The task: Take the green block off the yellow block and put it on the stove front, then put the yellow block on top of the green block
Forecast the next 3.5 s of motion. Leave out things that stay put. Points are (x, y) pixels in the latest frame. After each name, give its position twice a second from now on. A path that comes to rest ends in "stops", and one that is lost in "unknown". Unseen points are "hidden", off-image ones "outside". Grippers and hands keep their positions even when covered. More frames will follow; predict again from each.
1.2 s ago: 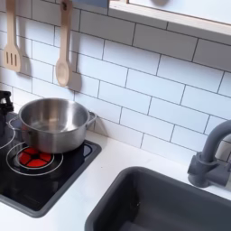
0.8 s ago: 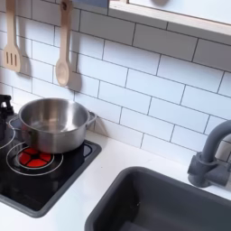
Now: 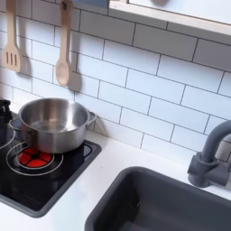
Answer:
gripper: outside outside outside outside outside outside (26, 131) (30, 156)

